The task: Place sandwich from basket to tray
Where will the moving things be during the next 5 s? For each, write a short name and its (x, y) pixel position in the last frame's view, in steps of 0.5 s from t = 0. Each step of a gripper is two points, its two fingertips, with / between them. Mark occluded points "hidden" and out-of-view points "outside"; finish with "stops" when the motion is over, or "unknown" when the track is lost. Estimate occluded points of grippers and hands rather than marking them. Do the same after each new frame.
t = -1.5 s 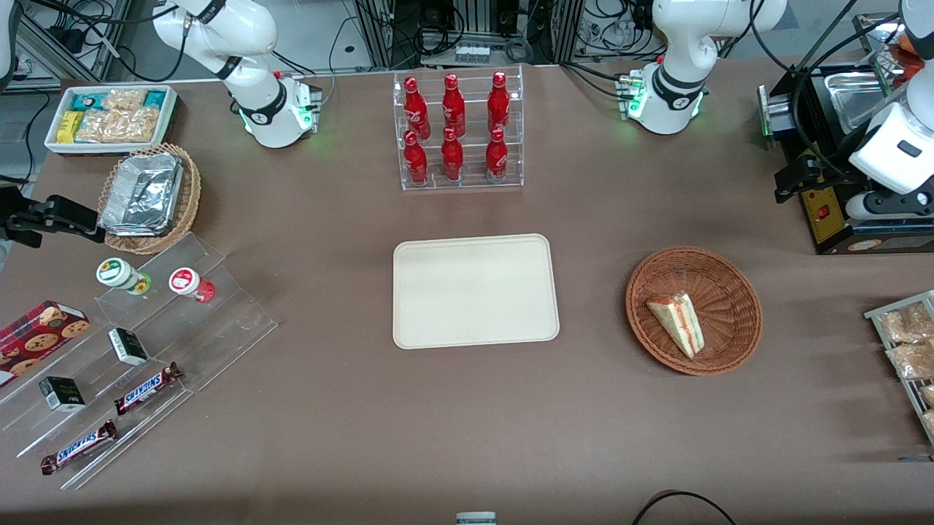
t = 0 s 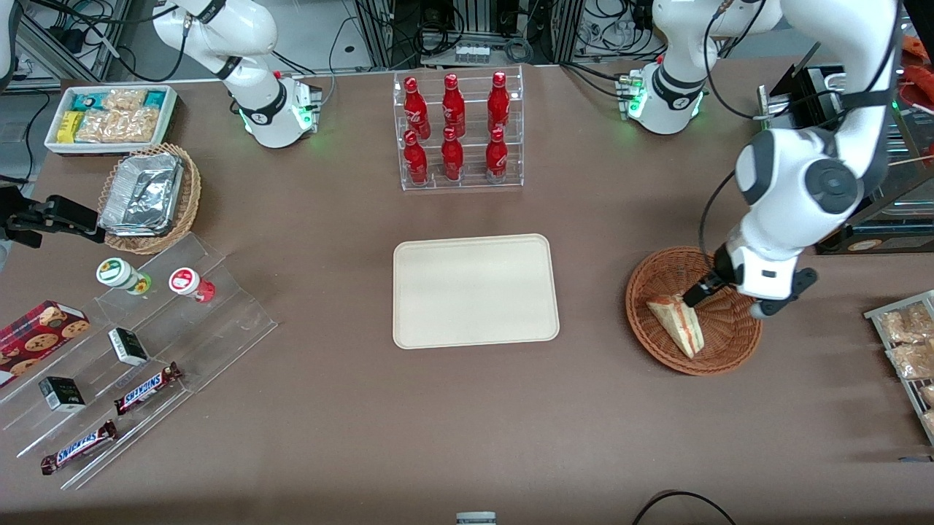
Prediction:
triangular sandwich: (677, 322) (677, 322) (677, 322) (677, 322) (677, 325) (676, 323) (614, 315) (539, 307) (489, 300) (482, 295) (476, 290)
gripper: (687, 303)/(718, 279) (665, 307)/(695, 285) (662, 310)/(693, 289) (664, 316)/(691, 298) (673, 318)/(684, 310) (685, 307)/(693, 303) (588, 288)/(596, 286) (511, 287)/(519, 286) (478, 278)/(485, 277) (471, 275)/(479, 275) (465, 270)/(503, 265)

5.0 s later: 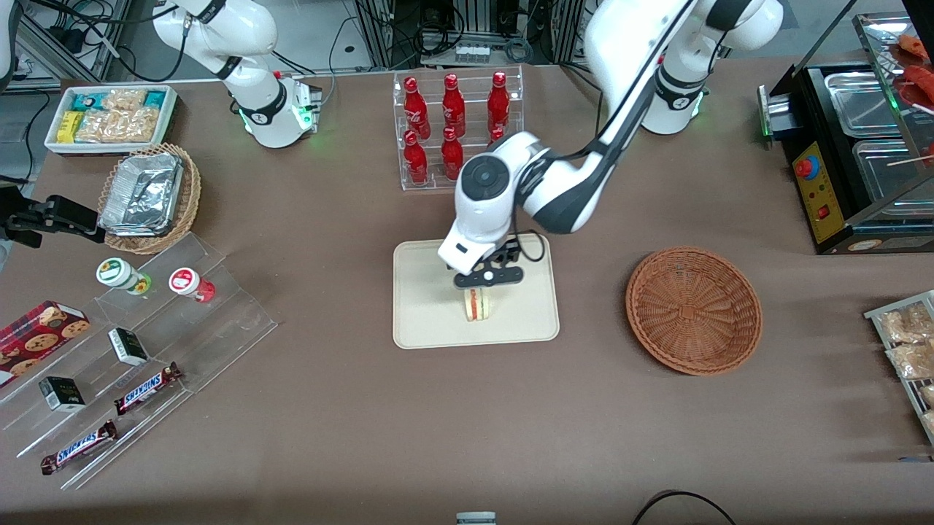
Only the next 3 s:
gripper: (464, 271)/(499, 267) (567, 260)/(614, 243) (685, 237)/(738, 223) (748, 193)/(806, 186) (762, 200)/(820, 194) (759, 214)/(819, 209) (774, 221)/(834, 215)

